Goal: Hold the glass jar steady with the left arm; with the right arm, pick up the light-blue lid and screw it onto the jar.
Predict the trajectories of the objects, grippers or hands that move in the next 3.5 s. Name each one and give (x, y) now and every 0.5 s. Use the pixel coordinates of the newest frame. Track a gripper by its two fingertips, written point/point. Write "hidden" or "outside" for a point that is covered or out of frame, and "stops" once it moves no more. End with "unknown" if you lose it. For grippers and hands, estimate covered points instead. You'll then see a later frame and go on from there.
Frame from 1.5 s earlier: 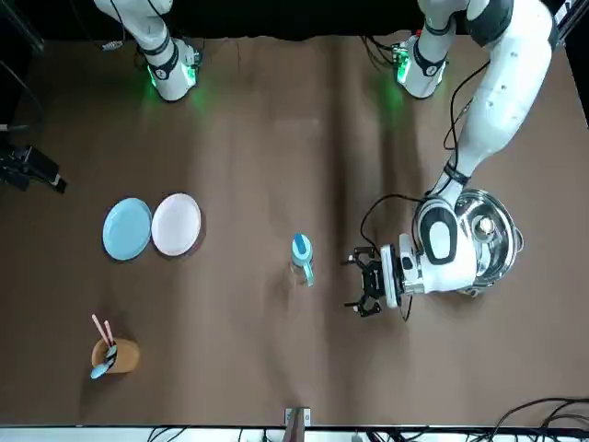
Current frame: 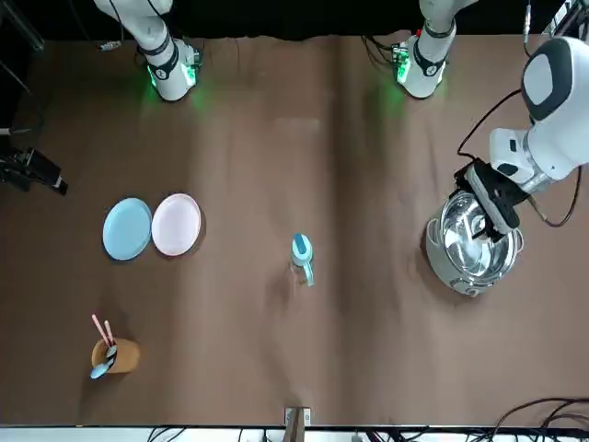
left gripper: (64, 194)/(62, 191) (68, 195)/(65, 191) (73, 196)/(71, 192) (78, 197)/(75, 193) stops
right gripper: (451, 196)/(473, 238) (476, 174)/(510, 208) (482, 178)/(512, 192) (488, 187)/(509, 185) (494, 199)/(503, 192) (491, 200)/(498, 192) (488, 200)/(492, 193) (486, 201)/(490, 193)

